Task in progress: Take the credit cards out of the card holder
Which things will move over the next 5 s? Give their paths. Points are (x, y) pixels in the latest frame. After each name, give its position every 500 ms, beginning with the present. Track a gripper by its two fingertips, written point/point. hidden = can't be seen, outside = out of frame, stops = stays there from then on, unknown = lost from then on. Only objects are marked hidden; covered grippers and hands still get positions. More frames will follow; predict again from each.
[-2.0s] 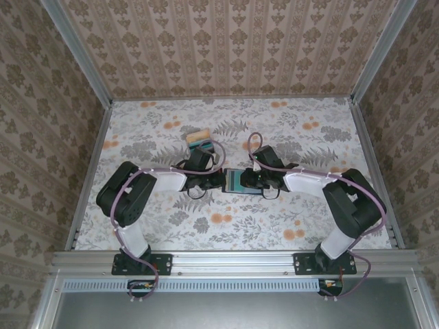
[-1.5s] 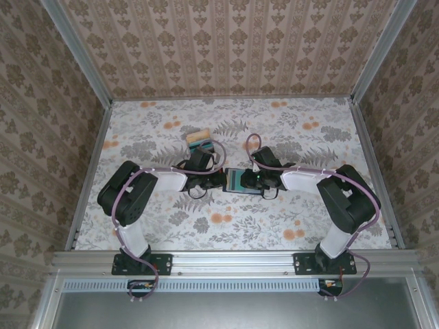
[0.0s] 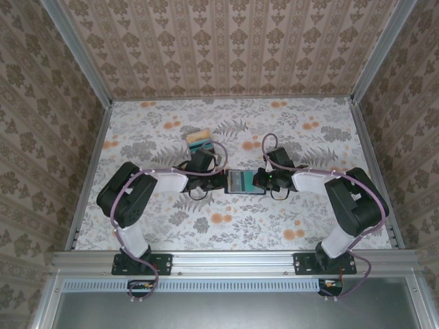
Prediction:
teal credit card: (248, 181) (248, 181) (248, 182) (256, 178) (259, 171) (256, 164) (253, 163) (250, 165) (241, 164) (213, 150) hidden
robot's left gripper: (226, 183)/(226, 183) (236, 177)/(236, 177) (235, 181)/(235, 181) (232, 180)/(233, 180) (231, 171)/(237, 169) (242, 160)/(245, 159) (246, 159)/(247, 158) (246, 163)/(246, 162) (239, 164)/(239, 164) (206, 152)/(207, 152) (200, 141)/(200, 142)
robot's right gripper: (254, 182)/(254, 183) (250, 182)/(254, 184) (249, 183)/(251, 183) (261, 181)/(261, 181) (265, 170)/(265, 170) (260, 166)/(260, 166) (257, 166)/(258, 166) (257, 166)/(257, 166) (255, 165)/(267, 168) (254, 170)/(268, 171) (256, 172)/(271, 173)

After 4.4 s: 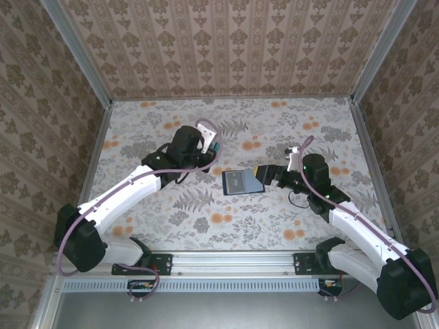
teal credit card: (213, 150) hidden hidden hidden hidden hidden hidden (200, 145) stops
robot's left gripper: (212, 152)/(212, 152) (197, 144)/(198, 144) (201, 146)/(201, 147) (202, 145)/(202, 145) (197, 140)/(198, 145) (189, 126)/(198, 137) (189, 152)/(201, 153) (217, 183)/(225, 181) (227, 183)/(234, 182) (228, 183)/(236, 181) (235, 182)/(248, 180)
robot's right gripper: (254, 169)/(269, 170) (256, 172)/(271, 173) (256, 172)/(271, 173) (256, 172)/(272, 173) (256, 172)/(272, 173) (256, 173)/(271, 174) (258, 179)/(266, 180) (259, 183)/(264, 184) stops

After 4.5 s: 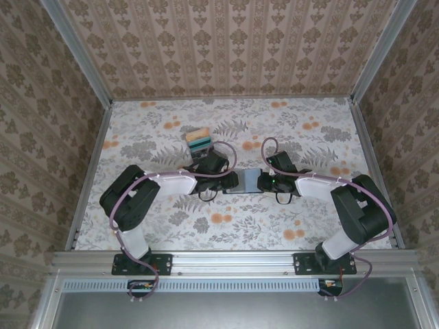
robot's left gripper: (228, 183)/(236, 182) (235, 182)/(248, 180) (248, 179)/(259, 177) (229, 177)/(230, 177) (226, 184)/(226, 184) (228, 184)/(228, 184) stops
robot's right gripper: (259, 184)/(263, 184) (259, 184)/(263, 185) (265, 181)/(270, 182) (255, 180)/(259, 181) (244, 182)/(247, 182) (244, 183)/(247, 183) (246, 181)/(249, 182) (246, 181)/(246, 181) (251, 179)/(251, 179) (248, 180)/(249, 181) (245, 180)/(248, 180)

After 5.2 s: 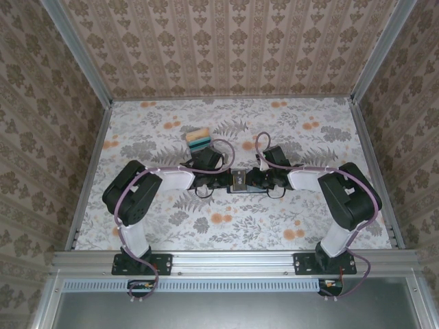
black VIP card: (239, 180) (239, 180) (243, 180) (248, 179) (254, 177) (253, 168) (248, 161) (245, 160) (238, 161) (215, 157) hidden
robot's left gripper: (232, 182)/(232, 182) (232, 182)/(232, 182) (231, 182)/(231, 182) (231, 182)/(232, 182) (231, 183)/(231, 183) (228, 170)/(236, 168) (237, 163)/(241, 162) (239, 161)/(239, 161) (235, 165)/(235, 165) (206, 160)/(206, 160) (195, 156)/(195, 156)
robot's right gripper: (245, 181)/(248, 182) (246, 181)/(246, 182) (250, 180)/(250, 180) (247, 180)/(248, 181) (256, 178)/(256, 178) (260, 168)/(260, 168) (253, 161)/(253, 161) (251, 161)/(251, 161) (247, 164)/(260, 167) (249, 170)/(264, 169) (249, 171)/(266, 170)

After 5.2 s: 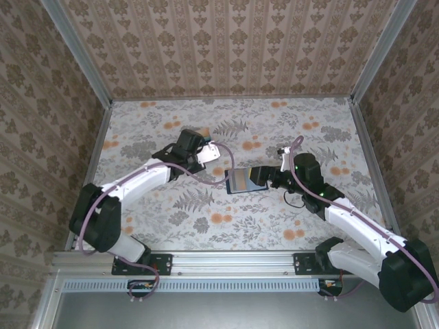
robot's left gripper: (197, 156)/(198, 156) (202, 154)/(202, 154) (202, 151)/(203, 152) (200, 150)/(202, 154) (193, 142)/(198, 150) (180, 130)/(199, 139) (196, 173)/(208, 170) (219, 180)/(227, 177) (226, 179)/(233, 176) (228, 179)/(235, 176) (229, 176)/(237, 173)
robot's right gripper: (249, 171)/(266, 170) (249, 171)/(266, 171) (249, 171)/(266, 171) (249, 171)/(266, 171) (249, 171)/(266, 171) (253, 175)/(268, 175) (261, 180)/(270, 181) (260, 182)/(265, 182) stops

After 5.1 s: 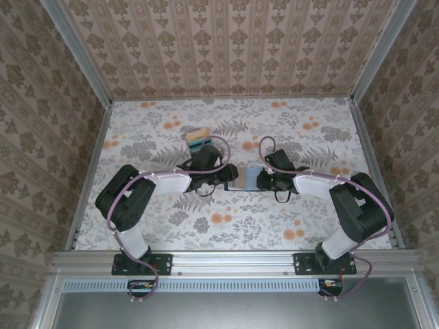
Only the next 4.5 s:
robot's left gripper: (228, 176)/(236, 174) (227, 176)/(235, 174) (228, 179)/(236, 177) (235, 179)/(243, 177) (247, 175)/(255, 173) (249, 175)/(256, 173) (226, 172)/(226, 172) (226, 180)/(226, 180) stops
robot's right gripper: (259, 183)/(263, 183) (259, 183)/(263, 183) (259, 183)/(263, 183) (259, 183)/(263, 184) (259, 183)/(263, 184) (266, 179)/(270, 180) (252, 179)/(255, 179) (245, 179)/(247, 180) stops

